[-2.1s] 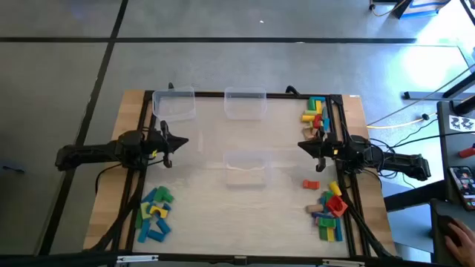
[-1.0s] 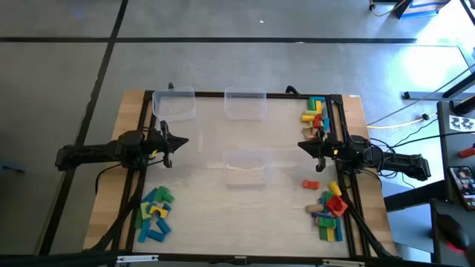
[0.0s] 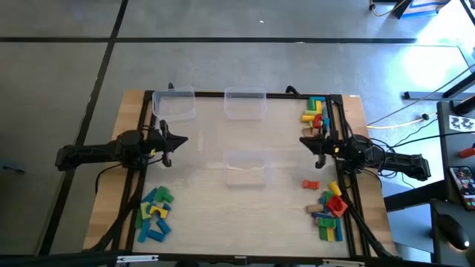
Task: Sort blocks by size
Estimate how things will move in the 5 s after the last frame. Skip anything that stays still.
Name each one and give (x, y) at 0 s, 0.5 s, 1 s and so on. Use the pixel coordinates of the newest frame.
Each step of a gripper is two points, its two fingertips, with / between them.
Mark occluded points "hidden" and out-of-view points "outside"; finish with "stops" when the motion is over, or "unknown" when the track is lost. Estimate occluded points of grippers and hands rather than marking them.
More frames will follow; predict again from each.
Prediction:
natural wooden cylinder: (308, 133) (308, 133) (308, 133) hidden hidden hidden hidden hidden hidden hidden (263, 105)
robot's left gripper: (188, 139)/(188, 139) (184, 131)/(184, 131) (183, 123)/(183, 123) (187, 125)/(187, 125) (185, 122)/(185, 122) (183, 120)/(183, 120) (185, 122)/(185, 123) (188, 126)/(188, 127) (194, 127)/(194, 127) (200, 132)/(200, 132) (200, 130)/(200, 130)
robot's right gripper: (300, 139)/(300, 138) (304, 124)/(305, 124) (303, 113)/(304, 112) (304, 120)/(305, 119) (303, 126)/(303, 125) (308, 132)/(310, 127) (311, 140)/(312, 133) (310, 138)/(310, 134) (306, 133)/(306, 131) (282, 118)/(282, 116) (260, 108)/(261, 106)

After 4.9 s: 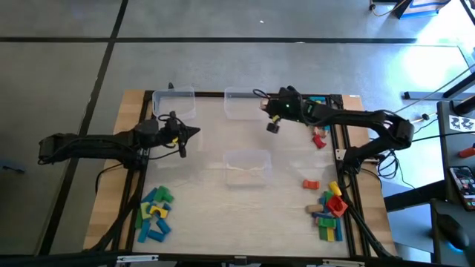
natural wooden cylinder: (265, 105) (256, 104) (256, 100) (257, 99) hidden hidden hidden hidden hidden hidden hidden
robot's left gripper: (200, 130)/(200, 130) (200, 130)/(200, 130) (200, 130)/(200, 130) (200, 130)/(200, 130) (200, 130)/(200, 130) (199, 127)/(201, 134) (199, 148)/(200, 159) (181, 169)/(184, 178) (168, 178)/(174, 186) (158, 185)/(166, 193) (159, 186)/(166, 193)
robot's right gripper: (263, 109)/(264, 107) (254, 108)/(255, 106) (255, 104)/(256, 102) (255, 105)/(256, 103) (254, 106)/(257, 101) stops

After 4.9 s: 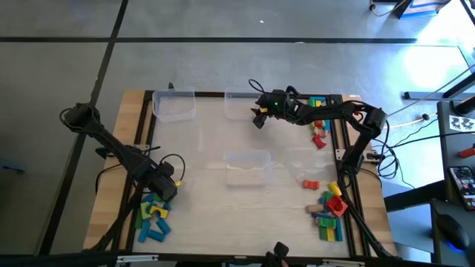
green block: (160, 194) (157, 196) (163, 187) (184, 159) (204, 130) (222, 105) (234, 96) hidden (231, 108) stops
robot's left gripper: (159, 186)/(167, 193) (160, 188)/(164, 192) (161, 188)/(165, 192) (184, 165)/(187, 170) (208, 126)/(211, 131) (221, 97)/(225, 102) (236, 90)/(240, 95) (233, 92)/(238, 99) (217, 107)/(221, 116) (191, 144)/(194, 153) (193, 152)/(195, 162)
robot's right gripper: (251, 109)/(255, 103) (251, 109)/(255, 103) (251, 109)/(255, 103) (251, 108)/(255, 103) (251, 108)/(255, 102) (251, 108)/(255, 102) (250, 106)/(254, 100) (250, 106)/(254, 100) (248, 108)/(252, 102) (248, 111)/(252, 105) (266, 139)/(268, 130)

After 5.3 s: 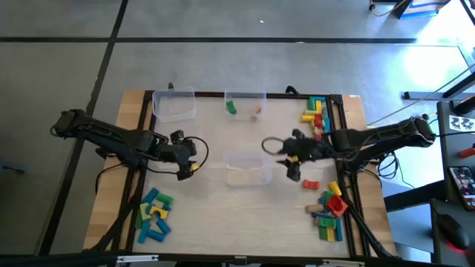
robot's right gripper: (277, 163)/(278, 155) (291, 178)/(294, 170) (306, 184)/(309, 176) (306, 186)/(308, 178) (305, 188)/(308, 176) (306, 188)/(308, 177) (306, 188)/(306, 181) (301, 187)/(302, 181) (288, 172)/(290, 166) (275, 144)/(277, 138) (267, 113)/(270, 107)

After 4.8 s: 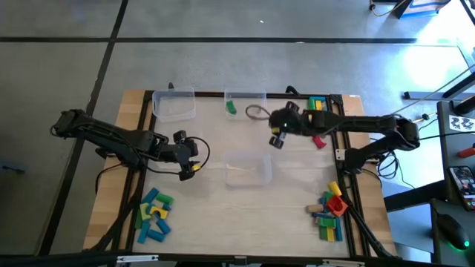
red cylinder: hidden (265, 101) (256, 97) (254, 101) (247, 105) stops
robot's right gripper: (270, 125)/(273, 119) (263, 101)/(266, 95) (253, 98)/(257, 93) (251, 100)/(255, 95) (252, 100)/(258, 93) (273, 105)/(279, 97) (297, 116)/(303, 107) (299, 118)/(304, 110) (302, 123)/(304, 114) stops

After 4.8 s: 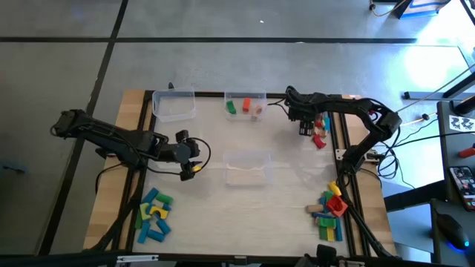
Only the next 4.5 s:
yellow cylinder: hidden hidden hidden hidden (278, 121) (257, 140) (244, 156) (240, 163) (243, 162) (244, 171)
robot's right gripper: (307, 123)/(308, 114) (306, 126)/(307, 117) (307, 125)/(307, 120) (301, 121)/(302, 116) (278, 127)/(279, 122) (252, 146)/(252, 140) (242, 162)/(241, 155) (239, 168)/(237, 162) (241, 168)/(239, 162) (241, 173)/(240, 167)

